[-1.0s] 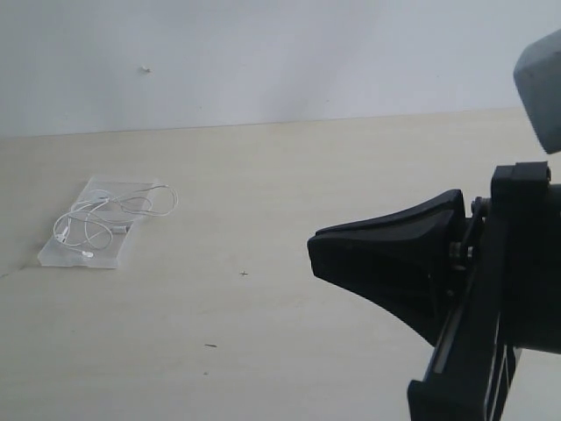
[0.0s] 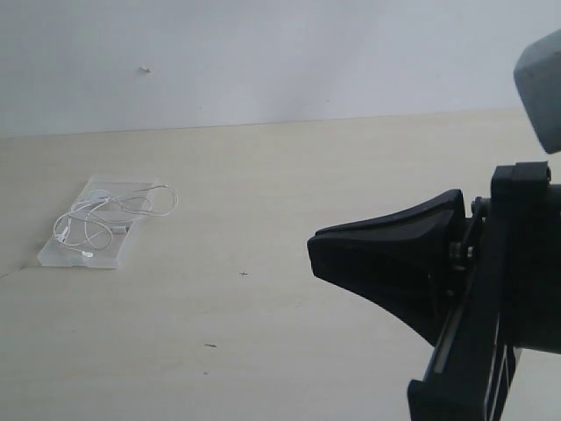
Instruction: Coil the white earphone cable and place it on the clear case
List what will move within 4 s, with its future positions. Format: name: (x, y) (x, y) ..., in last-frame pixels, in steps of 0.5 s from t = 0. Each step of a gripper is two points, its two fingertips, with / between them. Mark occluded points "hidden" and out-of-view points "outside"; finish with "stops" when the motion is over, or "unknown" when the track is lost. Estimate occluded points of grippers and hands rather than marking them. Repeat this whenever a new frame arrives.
robot's right gripper: (309, 259)/(310, 258) (313, 254)/(313, 254) (529, 169)/(529, 169) outside outside outside stops

